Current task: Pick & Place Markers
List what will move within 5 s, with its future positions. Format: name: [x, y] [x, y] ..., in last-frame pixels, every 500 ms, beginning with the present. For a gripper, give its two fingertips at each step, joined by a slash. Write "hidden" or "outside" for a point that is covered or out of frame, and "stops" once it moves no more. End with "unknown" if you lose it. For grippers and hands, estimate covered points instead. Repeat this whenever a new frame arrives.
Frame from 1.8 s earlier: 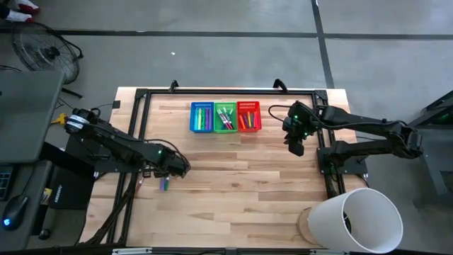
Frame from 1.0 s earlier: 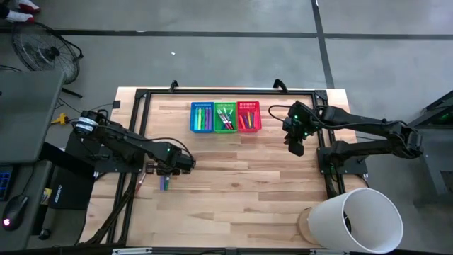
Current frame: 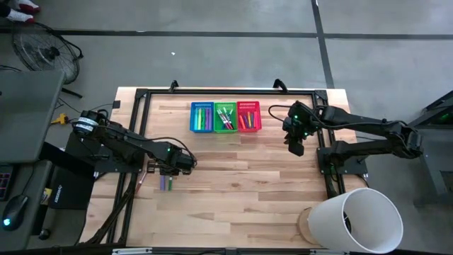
green-capped white marker: [171, 177] [171, 177] [183, 178] [205, 154] [211, 128] [218, 117] stops
robot's left gripper: [171, 177]/[172, 177] [172, 176]/[173, 176] [183, 174]/[184, 174] [205, 150]/[206, 150] [213, 122]/[213, 121] [223, 113]/[224, 113] [225, 111]/[226, 111] [222, 112]/[223, 112] stops

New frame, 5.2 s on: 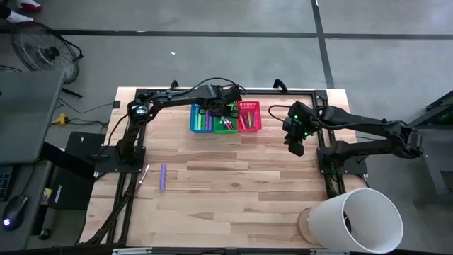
purple marker: [163, 177] [163, 177] [163, 177] [163, 177] [163, 177] [163, 177] [163, 177] [163, 177] [164, 177] [171, 181] [173, 182]
robot's left gripper: [221, 114]/[226, 114] [219, 109]/[226, 111] [210, 121]/[216, 124] [201, 132]/[208, 135] [179, 157]/[186, 158] [168, 177]/[175, 177] [162, 176]/[170, 176] [160, 178]/[170, 177] [161, 180]/[169, 181] [170, 184]/[173, 184] [173, 183]/[176, 183]

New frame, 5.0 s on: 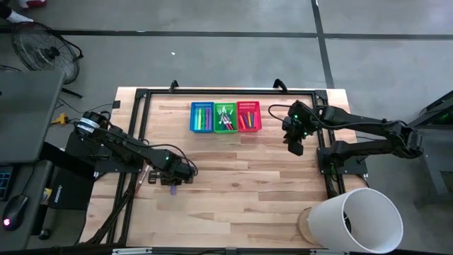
purple marker: [173, 182] [173, 182] [183, 174] [196, 161] [209, 139] [207, 122] [198, 116] stops
robot's left gripper: [173, 183]/[176, 183] [172, 182]/[175, 182] [182, 175]/[184, 175] [196, 164]/[198, 164] [212, 142]/[214, 143] [212, 123]/[214, 123] [198, 113]/[200, 113] [200, 116]/[202, 116] [198, 116]/[205, 116] [199, 113]/[205, 114] [196, 116]/[203, 118]
robot's right gripper: [283, 142]/[283, 139] [283, 142]/[283, 139] [283, 142]/[283, 138] [283, 142]/[283, 138] [283, 142]/[283, 138] [283, 142]/[283, 138] [283, 142]/[283, 138] [283, 141]/[283, 137] [283, 141]/[284, 138] [288, 133]/[289, 129] [300, 140]/[300, 135]

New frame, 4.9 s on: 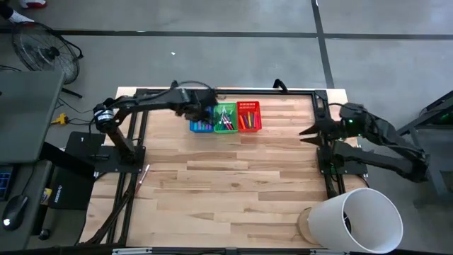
robot's left gripper: [199, 116]/[205, 118] [189, 132]/[195, 133] [186, 141]/[193, 142] [182, 145]/[188, 146] [173, 158]/[180, 160] [170, 171]/[176, 173] [177, 171]/[177, 171] [184, 162]/[184, 162] [164, 164]/[164, 164] [145, 168]/[145, 168] [140, 175]/[140, 175]
robot's right gripper: [298, 139]/[298, 134] [304, 143]/[303, 138] [291, 145]/[289, 140] [284, 157]/[283, 155] [282, 153]/[282, 152] stops

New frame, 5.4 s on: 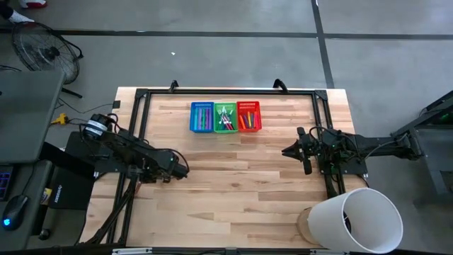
brown-capped white marker: [142, 179] [142, 179] [142, 179] [144, 178] [156, 176] [175, 168] [202, 164] [208, 172] [213, 181] [218, 188] [219, 190]
robot's left gripper: [142, 182]/[142, 182] [141, 183]/[141, 183] [136, 179]/[136, 179] [140, 183]/[140, 183] [151, 180]/[151, 180] [166, 169]/[166, 169] [181, 160]/[188, 160] [204, 163]/[211, 170] [206, 174]/[211, 183] [213, 182]/[219, 191] [212, 185]/[219, 193]

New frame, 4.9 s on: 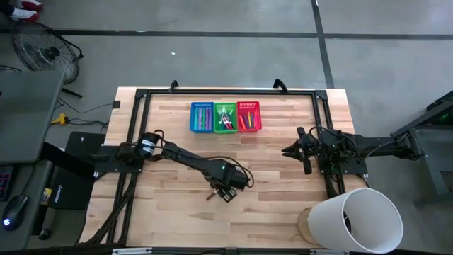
brown-capped white marker: [219, 190] [219, 190] [220, 190] [220, 190] [223, 185] [231, 161] [231, 128] [224, 111] [224, 111] [223, 115] [222, 116]
robot's left gripper: [213, 185]/[219, 194] [212, 187]/[218, 193] [217, 193]/[218, 193] [218, 192]/[219, 193] [224, 180]/[224, 181] [232, 165]/[232, 165] [231, 126]/[232, 126] [227, 107]/[228, 107] [226, 110]/[227, 110] [223, 113]/[224, 113] [221, 118]/[221, 118]

